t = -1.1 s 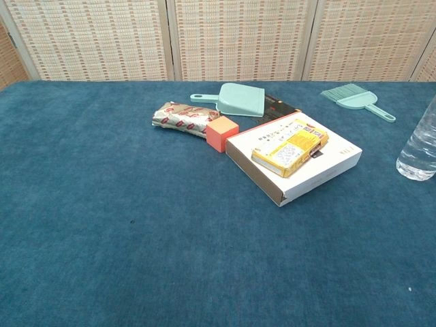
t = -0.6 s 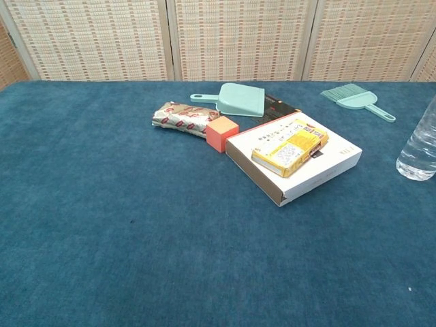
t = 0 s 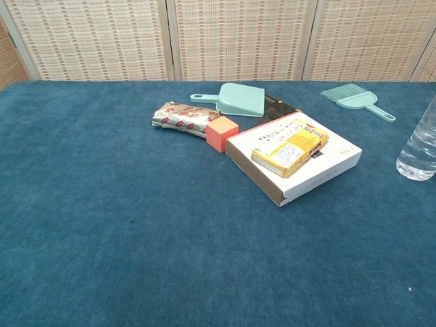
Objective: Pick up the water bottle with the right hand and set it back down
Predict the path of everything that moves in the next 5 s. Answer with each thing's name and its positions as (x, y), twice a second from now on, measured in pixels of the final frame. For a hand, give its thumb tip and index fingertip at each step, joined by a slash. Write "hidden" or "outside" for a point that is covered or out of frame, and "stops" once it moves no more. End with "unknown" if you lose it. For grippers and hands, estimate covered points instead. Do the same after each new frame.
clear plastic water bottle: (429, 136) (429, 136) (428, 136) (428, 134) (426, 121) (422, 73) (411, 69) (428, 84) (418, 88) (404, 90) (414, 95)
right hand: outside outside outside (418, 117)/(426, 83) (419, 99)/(425, 78) (434, 36)/(434, 21) (431, 41)/(429, 15) (425, 65)/(429, 41) (418, 65)/(418, 46) (414, 55)/(409, 42) (415, 70)/(412, 53)

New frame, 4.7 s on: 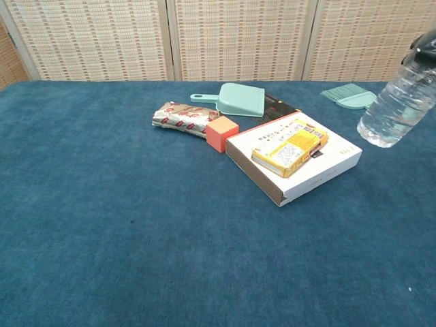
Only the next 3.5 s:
clear plastic water bottle: (406, 93) (419, 96) (426, 89) (420, 73) (418, 92) (422, 131) (421, 142) (422, 146)
right hand: (417, 58)/(412, 45) (414, 78)/(413, 59) (413, 77)/(414, 56) (405, 58)/(406, 35) (405, 76)/(405, 55) (412, 116)/(410, 99) (409, 134)/(407, 110) (416, 144)/(409, 93)

